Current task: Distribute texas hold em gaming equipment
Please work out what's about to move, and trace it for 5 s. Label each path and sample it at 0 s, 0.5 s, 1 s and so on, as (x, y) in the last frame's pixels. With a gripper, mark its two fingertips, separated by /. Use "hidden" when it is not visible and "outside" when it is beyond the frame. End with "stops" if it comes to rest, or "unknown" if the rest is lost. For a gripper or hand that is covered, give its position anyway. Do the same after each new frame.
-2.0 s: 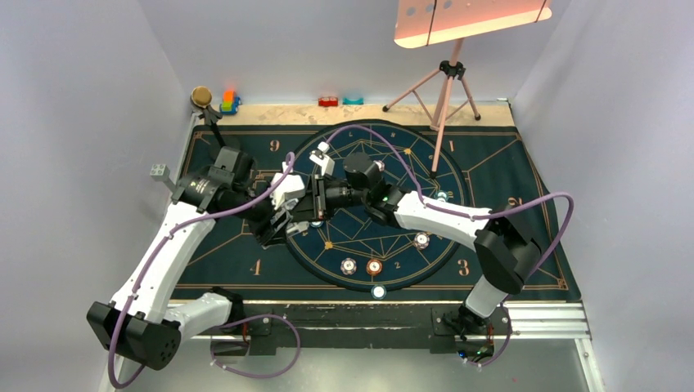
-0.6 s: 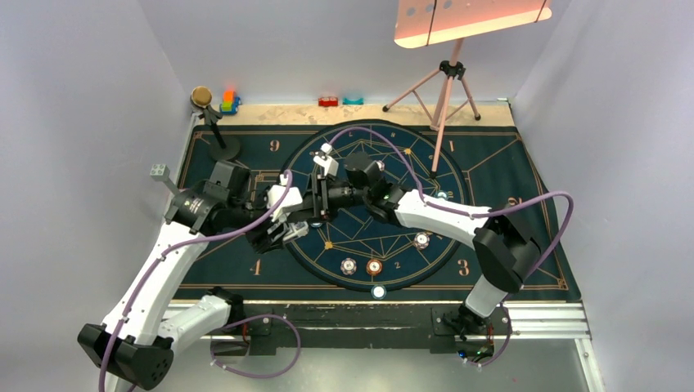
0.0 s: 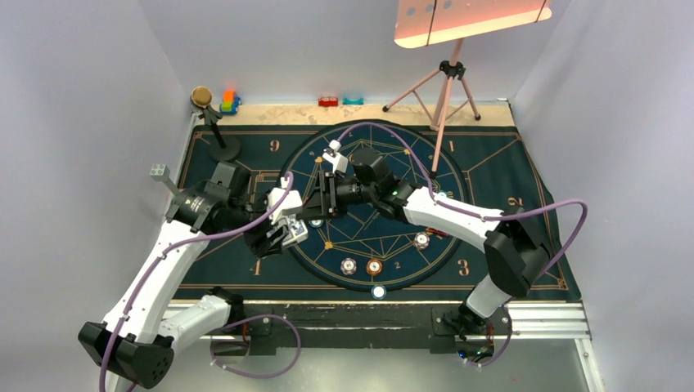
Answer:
right gripper: (298, 212)/(301, 219) (292, 222)/(297, 224) (299, 223)/(304, 224) (290, 222)/(295, 225) (289, 221)/(293, 225) (288, 221)/(293, 225) (299, 212)/(303, 220) (303, 213)/(308, 219) (304, 217)/(311, 220) (298, 227)/(303, 228) (305, 223)/(308, 224)

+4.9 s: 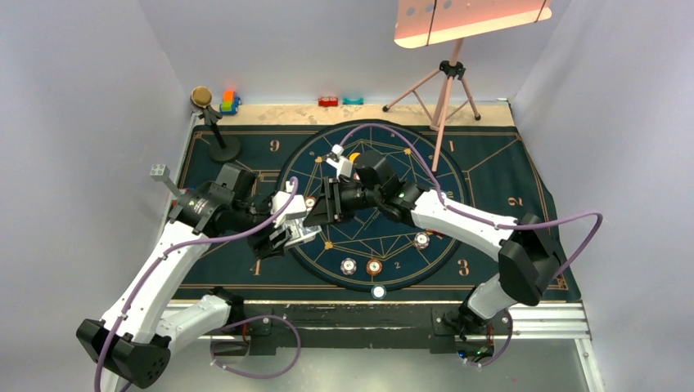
blue-backed playing card: (303, 230) (308, 226) (314, 222) (324, 210) (322, 196) (283, 192) (276, 200) (278, 203) hidden hidden hidden
right gripper: (303, 224)/(306, 225) (312, 218)/(315, 219) (322, 211)/(324, 213) (335, 199)/(338, 201) (333, 186)/(335, 188) (291, 182)/(293, 185) (282, 186)/(295, 190) (301, 173)/(312, 178) (306, 191)/(314, 197) (297, 219)/(305, 221) (297, 225)/(302, 226)

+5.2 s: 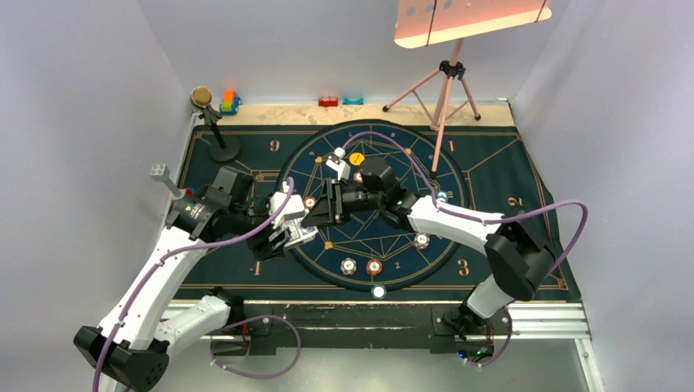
blue-backed playing card: (300, 231) (310, 222) (320, 215) (339, 185) (349, 152) (353, 157) stops
blue-backed playing card: hidden hidden (298, 231) (298, 231) (296, 233) (296, 233) (296, 233) (297, 233) (297, 233) (304, 229) (316, 221)
right gripper: (300, 224)/(304, 225) (319, 210)/(321, 212) (328, 202)/(331, 204) (351, 173)/(353, 175) (359, 141)/(362, 145) (353, 145)/(364, 153) (331, 182)/(341, 188) (307, 217)/(314, 221) (296, 228)/(303, 230) (306, 224)/(310, 226) (321, 217)/(323, 219)

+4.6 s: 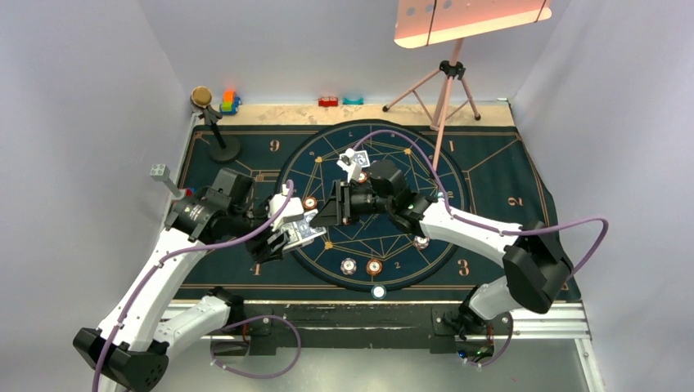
blue-backed playing card: (306, 227) (320, 219) (375, 215) (387, 232) (394, 244) stops
blue-backed playing card: hidden (297, 233) (297, 233) (297, 233) (297, 233) (298, 232) (298, 232) (303, 229) (310, 225) stops
right gripper: (309, 223)/(312, 225) (325, 214)/(327, 217) (381, 211)/(383, 213) (392, 215)/(399, 221) (389, 212)/(401, 220) (327, 217)/(335, 221) (301, 224)/(308, 226) (304, 225)/(308, 227) (318, 215)/(320, 217) (321, 209)/(326, 212) (315, 215)/(319, 218)

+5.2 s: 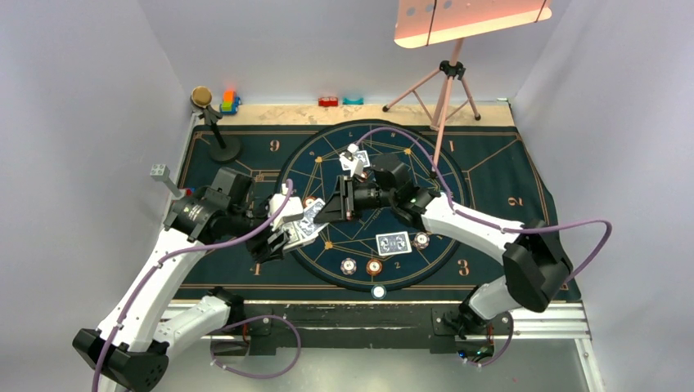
blue-backed playing card: (310, 220) (320, 209) (312, 187) (283, 198) (280, 199) stops
blue-backed playing card: (301, 230) (301, 230) (299, 231) (298, 233) (298, 233) (298, 233) (300, 231) (302, 230) (306, 226) (312, 222) (329, 197)
right gripper: (313, 219)/(316, 221) (323, 210)/(325, 212) (316, 186)/(318, 188) (291, 190)/(294, 193) (297, 188)/(302, 192) (302, 185)/(309, 192) (303, 202)/(309, 207) (304, 222)/(307, 224) (312, 215)/(314, 217) (321, 209)/(323, 211) (339, 187)/(341, 189)

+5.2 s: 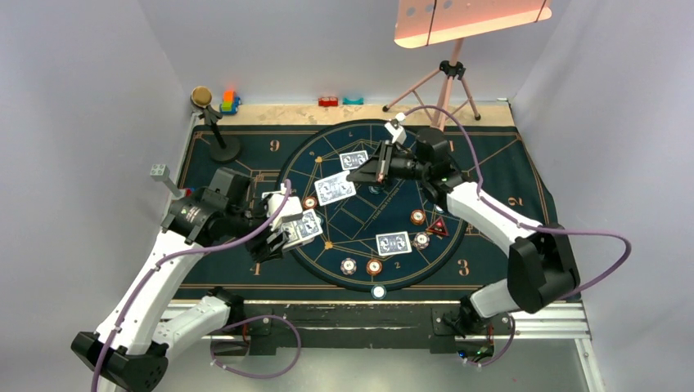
blue-backed playing card: (335, 187) (345, 159) (352, 161) stops
blue-backed playing card: (303, 227) (303, 227) (303, 228) (303, 228) (303, 227) (305, 227) (311, 224) (324, 219) (350, 217) stops
black-suit number playing card: hidden hidden hidden hidden hidden hidden hidden hidden (382, 240) (398, 240) (398, 240)
right gripper: (346, 178)/(348, 180) (353, 151)/(355, 153) (359, 143)/(368, 154) (334, 164)/(345, 171) (306, 208)/(314, 211) (299, 226)/(305, 227) (308, 224)/(311, 226) (323, 218)/(325, 221) (351, 216)/(353, 218) (355, 215)/(357, 217) (357, 218)/(359, 220)

